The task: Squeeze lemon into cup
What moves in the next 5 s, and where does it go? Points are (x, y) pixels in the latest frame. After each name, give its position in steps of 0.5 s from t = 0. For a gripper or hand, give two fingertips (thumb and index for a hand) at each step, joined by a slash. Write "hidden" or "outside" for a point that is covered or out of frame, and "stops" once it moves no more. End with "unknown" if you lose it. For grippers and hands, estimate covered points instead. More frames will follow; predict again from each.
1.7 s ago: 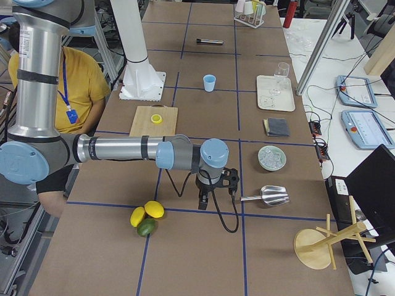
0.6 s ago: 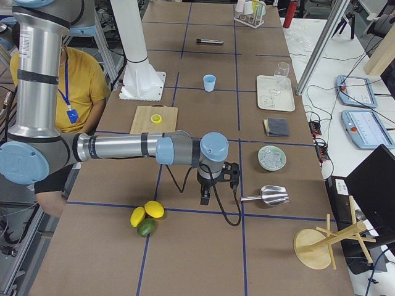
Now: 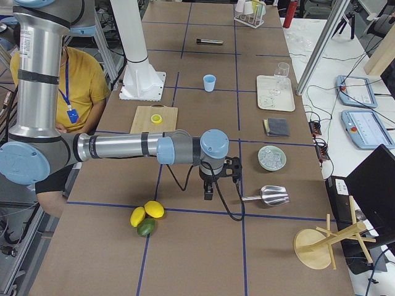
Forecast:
hand on the left: (65, 129)/(66, 133) outside outside outside outside outside outside (61, 137)/(58, 146) stops
robot's right gripper: (208, 175)/(207, 195) (207, 162)/(207, 181) (199, 143)/(197, 161) (183, 119)/(179, 134) (168, 110)/(164, 123) (156, 109)/(152, 122) (155, 111)/(151, 123) (155, 113)/(151, 125) (156, 113)/(152, 124) (157, 114)/(153, 124) (158, 116)/(156, 123)

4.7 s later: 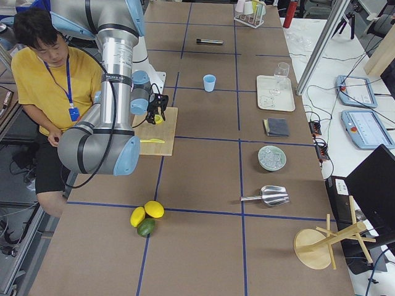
lemon slice: (157, 118) (159, 114) (161, 110) (163, 107) (180, 92) (198, 76) (205, 75) (211, 76) (211, 76) hidden hidden
robot's right gripper: (157, 114)/(154, 124) (159, 116)/(157, 122) (161, 114)/(158, 121) (163, 106)/(160, 113) (179, 90)/(176, 96) (199, 74)/(195, 80) (209, 70)/(206, 76) (212, 74)/(208, 79) (211, 74)/(207, 80) (211, 73)/(206, 80) (209, 71)/(203, 80)

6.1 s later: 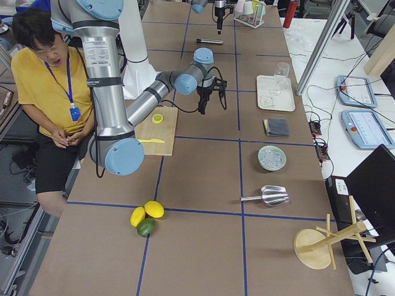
metal muddler with black tip: (210, 42) (210, 42) (210, 42) (211, 41) (214, 40) (216, 39) (218, 43) (220, 48) (220, 49) (219, 50) (219, 57)
hand on the left: (67, 141)/(67, 146) (66, 142)/(67, 147) (66, 142)/(67, 147) (66, 143)/(66, 148) (65, 144)/(64, 149) (64, 145)/(63, 150) stops
robot's left gripper: (220, 29)/(219, 33) (219, 37)/(218, 42) (217, 39)/(216, 44) (217, 42)/(216, 44) (219, 39)/(219, 41) (224, 38)/(224, 39) (228, 46)/(227, 47) (232, 43)/(230, 44) (223, 46)/(221, 47) (225, 42)/(223, 44) (226, 50)/(224, 52)
robot's right gripper: (207, 101)/(203, 114) (206, 109)/(202, 122) (206, 109)/(202, 122) (206, 109)/(202, 122) (206, 108)/(202, 122) (206, 109)/(202, 123) (207, 110)/(203, 124) (208, 112)/(203, 126) stops

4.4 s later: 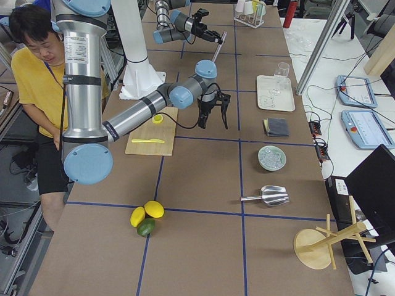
metal muddler with black tip: (218, 49) (219, 56) (218, 62) (216, 67) (215, 71) (214, 70) (213, 67) (215, 50) (219, 35) (224, 35) (217, 35)
robot's left gripper: (225, 42)/(223, 43) (226, 49)/(224, 51) (224, 54)/(222, 55) (222, 58)/(221, 60) (221, 63)/(219, 65) (219, 66)/(217, 68) (219, 63)/(217, 65) (219, 38)/(216, 39) (225, 25)/(222, 27) (234, 28)/(232, 30) (230, 32)/(228, 34)

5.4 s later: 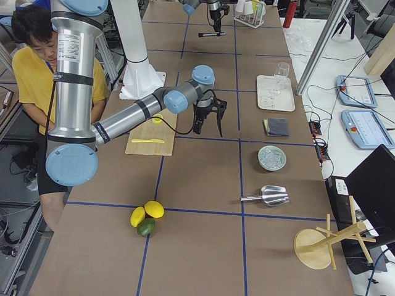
robot's left gripper: (219, 34)/(218, 36) (217, 38)/(218, 40) (219, 39)/(219, 41) (220, 40)/(219, 42) (219, 40)/(219, 42) (219, 40)/(219, 43) (219, 41)/(219, 43) (219, 40)/(219, 43) (220, 35)/(220, 40) (227, 17)/(225, 23) outside/(223, 2)
robot's right gripper: (204, 119)/(198, 133) (204, 118)/(198, 133) (203, 118)/(197, 132) (203, 118)/(197, 132) (203, 118)/(197, 132) (203, 118)/(197, 132) (203, 118)/(197, 132) (203, 117)/(197, 132) (203, 120)/(198, 135) (211, 143)/(208, 160) (211, 174)/(210, 194)

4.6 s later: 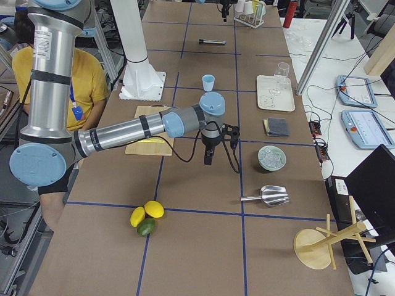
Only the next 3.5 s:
robot's left gripper: (227, 15)/(225, 21) outside/(223, 0) outside outside outside outside outside outside
robot's right gripper: (212, 147)/(209, 164) (211, 175)/(210, 195) (213, 173)/(211, 193) (212, 170)/(212, 191) (216, 165)/(218, 185) (220, 161)/(223, 180) stops

